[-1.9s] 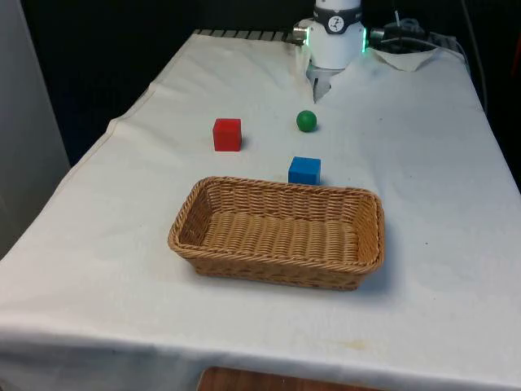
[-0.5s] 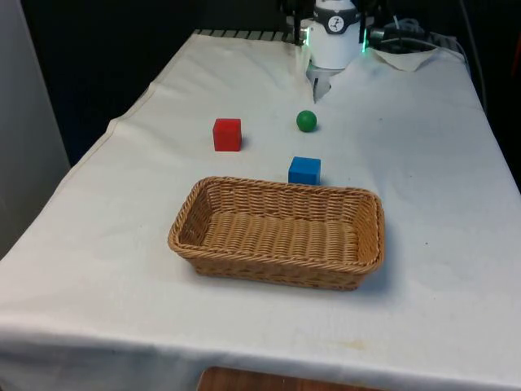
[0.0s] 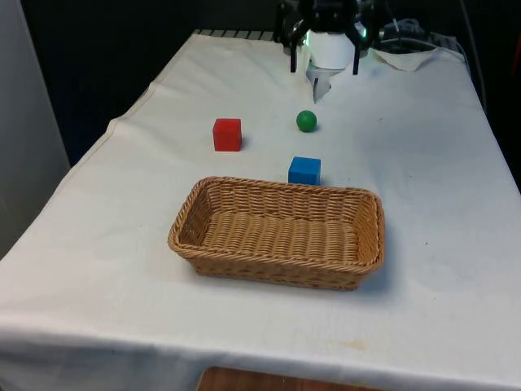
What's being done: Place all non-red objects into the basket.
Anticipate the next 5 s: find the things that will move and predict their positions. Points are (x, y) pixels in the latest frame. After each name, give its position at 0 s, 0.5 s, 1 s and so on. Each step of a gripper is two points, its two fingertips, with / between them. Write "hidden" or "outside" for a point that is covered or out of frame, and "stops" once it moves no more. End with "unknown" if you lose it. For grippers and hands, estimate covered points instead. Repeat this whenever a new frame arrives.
blue cube: (304, 173) (304, 173) (304, 173) (304, 173) (304, 173) (305, 173) (307, 170) (309, 168) (309, 157) (301, 140) (280, 136)
black two-finger gripper: (293, 71)/(355, 73) (285, 97)/(344, 100) (277, 115)/(335, 117) (277, 133)/(334, 136) (277, 151)/(333, 154) (280, 164)/(331, 167) (285, 169)/(329, 171) (291, 175)/(327, 176) (292, 167)/(326, 167) (284, 151)/(319, 151) (262, 148)/(299, 147)

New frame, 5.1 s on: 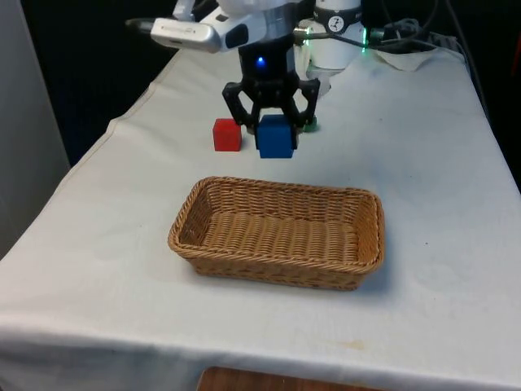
blue cube: (275, 136) (265, 164) (255, 191) (248, 213) stops
black two-finger gripper: (257, 148)/(295, 147) (247, 174)/(284, 174) (237, 201)/(274, 202) (228, 219)/(268, 221) (224, 209)/(276, 210) (223, 193)/(282, 193) (227, 162)/(288, 159) (230, 126)/(291, 122) (233, 99)/(295, 95) (240, 86)/(300, 81) (249, 77)/(309, 70)

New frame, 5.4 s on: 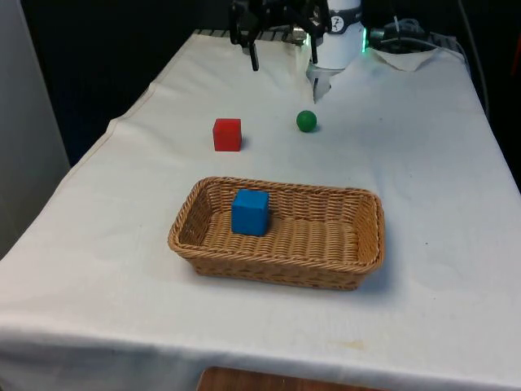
black two-finger gripper: (256, 69)/(315, 62) (257, 63)/(316, 55) (254, 55)/(311, 51) (263, 48)/(318, 42) (275, 44)/(327, 37) (281, 51)/(332, 44) (287, 58)/(337, 51) (290, 67)/(339, 60) (287, 82)/(335, 78) (282, 95)/(329, 93) (277, 107)/(322, 107)

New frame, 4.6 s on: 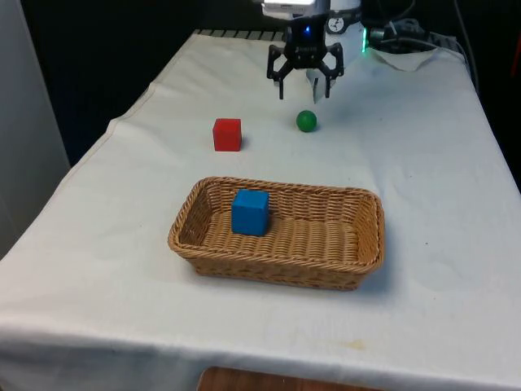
green ball: (306, 121) (306, 121) (306, 121) (306, 121) (306, 121) (306, 121) (304, 121) (302, 120) (304, 114) (312, 101) (320, 89)
black two-finger gripper: (281, 98)/(327, 96) (277, 108)/(321, 109) (276, 113)/(320, 115) (277, 113)/(321, 116) (278, 114)/(322, 116) (279, 115)/(324, 118) (283, 121)/(321, 125) (288, 126)/(314, 129) (292, 121)/(316, 123) (299, 110)/(325, 111) (307, 99)/(334, 99)

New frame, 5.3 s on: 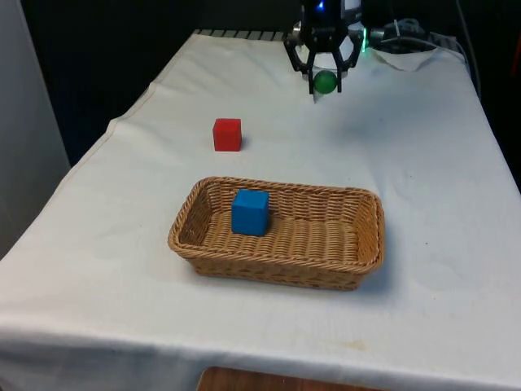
green ball: (325, 81) (338, 93) (338, 101) (335, 114) (332, 133) (328, 167) (325, 202) (326, 217) stops
black two-finger gripper: (311, 92)/(339, 91) (323, 104)/(353, 102) (322, 113)/(354, 112) (318, 127)/(352, 126) (315, 146)/(350, 145) (311, 179)/(346, 180) (308, 212)/(342, 213) (300, 222)/(348, 223) (293, 209)/(357, 211) (296, 184)/(360, 184) (298, 147)/(362, 144)

